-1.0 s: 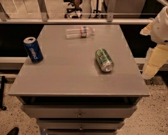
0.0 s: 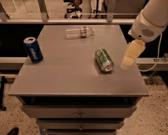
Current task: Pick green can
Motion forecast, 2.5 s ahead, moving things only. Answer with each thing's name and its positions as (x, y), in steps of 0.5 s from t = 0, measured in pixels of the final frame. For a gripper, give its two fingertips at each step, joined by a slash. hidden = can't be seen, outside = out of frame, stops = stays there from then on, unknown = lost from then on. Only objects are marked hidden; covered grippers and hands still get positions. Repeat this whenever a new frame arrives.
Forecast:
green can: (104, 60) (104, 60) (104, 60) (106, 57) (104, 52) (102, 48)
robot gripper: (124, 67)/(129, 33) (111, 62)/(122, 36) (101, 61)/(115, 41) (100, 62)/(110, 52) (99, 57)/(107, 49) (97, 53)/(105, 45)

